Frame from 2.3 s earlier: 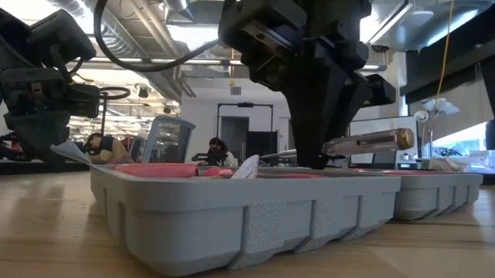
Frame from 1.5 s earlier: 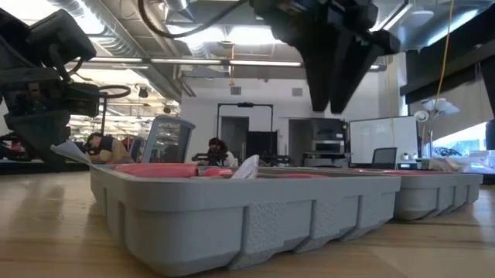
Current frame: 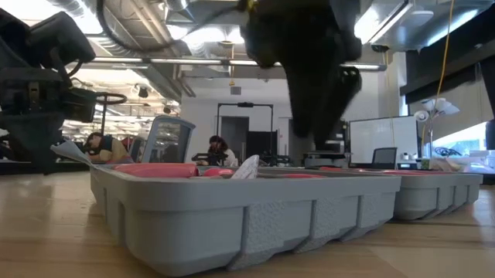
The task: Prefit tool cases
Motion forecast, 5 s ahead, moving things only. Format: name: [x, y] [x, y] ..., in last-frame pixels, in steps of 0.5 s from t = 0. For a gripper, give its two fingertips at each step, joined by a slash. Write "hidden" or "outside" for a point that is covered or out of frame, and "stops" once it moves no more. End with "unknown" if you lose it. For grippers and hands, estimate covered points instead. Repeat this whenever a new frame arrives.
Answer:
red holder with screwdriver bits: [405, 172] [404, 172] [404, 172] [401, 171] [397, 168] stops
hex key set in red holder: [331, 168] [340, 170] [348, 171] [344, 170] [345, 170] [345, 170] [317, 167] [306, 168] stops
robot's left gripper: [53, 171]/[53, 171] [48, 172]/[48, 172] [34, 172]/[34, 172] [34, 172]/[34, 172] [34, 172]/[34, 172] [34, 172]/[34, 172] [34, 172]/[34, 172] [33, 172]/[33, 172] [39, 173]/[39, 173] [67, 125]/[67, 125] [135, 104]/[135, 104]
robot's right gripper: [306, 140]/[323, 146] [310, 139]/[329, 149] [330, 174]/[342, 174] [344, 191]/[347, 177] [329, 176]/[337, 167] [333, 172]/[335, 169] [312, 152]/[312, 152] [300, 110]/[300, 110] [343, 106]/[343, 106] [365, 127]/[365, 127] [393, 75]/[393, 75]

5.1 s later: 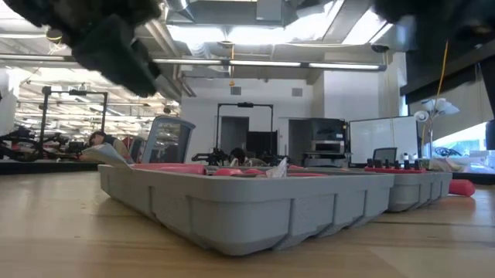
gray plastic tool case: [273, 203] [273, 203] [277, 202] [285, 200] [292, 198] [277, 194] [261, 191] stops
red holder with screwdriver bits: [394, 168] [394, 168] [395, 168] [398, 168] [401, 168] [388, 167] [376, 167] [376, 167] [373, 170] stops
robot's left gripper: [151, 94]/[151, 94] [181, 123]/[181, 123] [114, 155]/[114, 155] [139, 154]/[139, 154] [145, 174]/[145, 174] [167, 170]/[167, 170] [174, 131]/[174, 131] [178, 151]/[178, 151] [176, 154]/[176, 154] [189, 169]/[189, 169] [181, 173]/[181, 173]
robot's right gripper: [415, 66]/[415, 66] [432, 118]/[432, 118] [421, 144]/[421, 144] [412, 178]/[412, 178] [428, 176]/[428, 176] [419, 159]/[419, 159] [392, 138]/[392, 138] [367, 147]/[367, 147] [368, 166]/[368, 166] [376, 180]/[376, 180] [377, 150]/[377, 150]

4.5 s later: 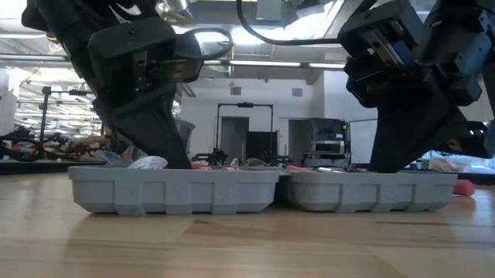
gray plastic tool case: [263, 191] [261, 191] [258, 191] [272, 192] [282, 192] [282, 192] [282, 192] [285, 193] stops
red holder with screwdriver bits: [371, 173] [373, 172] [371, 173] [377, 173] [382, 172] stops
hex key set in red holder: [302, 169] [302, 169] [300, 169] [307, 169] [312, 169] [312, 169] [314, 169] [319, 168] [331, 161] [362, 157] [405, 167]
robot's left gripper: [189, 169]/[189, 169] [181, 173]/[181, 173] [180, 173]/[180, 173] [180, 174]/[180, 174] [181, 173]/[181, 173] [174, 177]/[174, 177] [176, 177]/[176, 177] [177, 176]/[177, 176] [175, 178]/[175, 178] [150, 114]/[150, 114] [123, 103]/[123, 103]
robot's right gripper: [376, 180]/[376, 180] [377, 150]/[377, 150] [366, 184]/[366, 184] [381, 176]/[381, 176] [342, 140]/[343, 141] [316, 123]/[299, 124] [331, 181]/[300, 164] [338, 188]/[303, 174] [334, 177]/[312, 169] [294, 125]/[280, 124] [349, 119]/[332, 127]

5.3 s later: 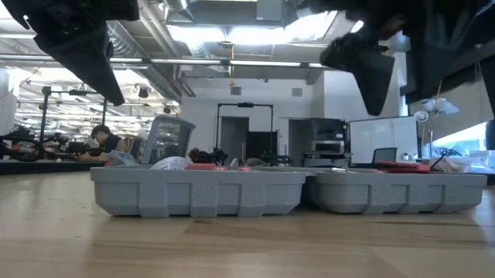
gray plastic tool case: [288, 192] [288, 192] [295, 192] [289, 192] [274, 191] [267, 191] [267, 191] [267, 191] [295, 191] [317, 191] [322, 191]
hex key set in red holder: [405, 167] [405, 167] [408, 167] [404, 167] [376, 168] [358, 169] [357, 169] [356, 169] [365, 170] stops
robot's left gripper: [125, 103]/[125, 103] [125, 102]/[125, 102] [127, 100]/[127, 100] [127, 100]/[127, 100] [126, 101]/[126, 101] [126, 101]/[126, 101] [126, 101]/[126, 101] [120, 103]/[120, 103] [119, 103]/[119, 103] [116, 105]/[116, 105] [114, 105]/[114, 105]
robot's right gripper: [426, 98]/[380, 116] [416, 162]/[368, 156] [439, 181]/[385, 175] [417, 181]/[390, 177] [404, 172]/[378, 169] [377, 149]/[366, 149] [369, 107]/[363, 121] [328, 139]/[354, 149] [340, 172]/[362, 175] [350, 169]/[366, 166] [359, 173]/[369, 165]

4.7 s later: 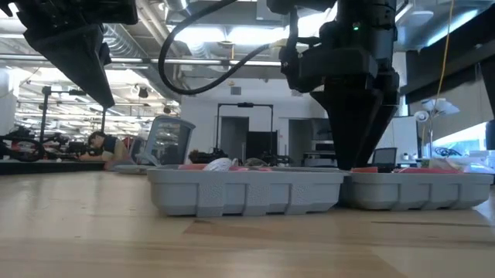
gray plastic tool case: [319, 191] [324, 191] [329, 192] [330, 193] [330, 193] [331, 193] [332, 193] stops
hex key set in red holder: [365, 170] [366, 170] [367, 171] [367, 171] [366, 171] [363, 170] [359, 170] [356, 170] [352, 168] [349, 167] [345, 167]
robot's right gripper: [346, 168]/[362, 164] [359, 182]/[369, 173] [364, 192]/[370, 184] [368, 193]/[372, 187] [360, 186]/[364, 181] [363, 177]/[366, 172] [339, 147]/[342, 146] [331, 140]/[336, 140] [357, 178]/[362, 170] [366, 192]/[369, 182] [365, 189]/[367, 184]

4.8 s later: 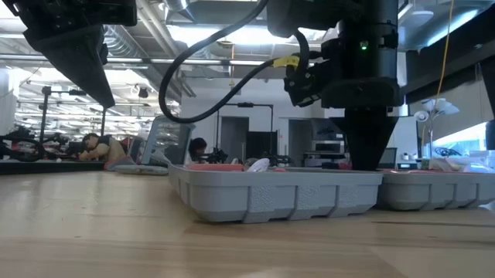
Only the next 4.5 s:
robot's left gripper: [115, 105]/[115, 105] [115, 105]/[115, 105] [115, 105]/[115, 105] [115, 106]/[115, 106] [110, 107]/[110, 107] [107, 107]/[107, 107] [104, 108]/[104, 108] [104, 108]/[104, 108] [87, 109]/[87, 109] [109, 143]/[109, 143]
robot's right gripper: [364, 189]/[366, 184] [365, 181]/[367, 176] [336, 154]/[338, 153] [330, 156]/[331, 155] [328, 178]/[330, 167] [335, 184]/[336, 179] [323, 171]/[323, 171] [308, 135]/[308, 135] [334, 111]/[334, 111] [348, 133]/[339, 137]

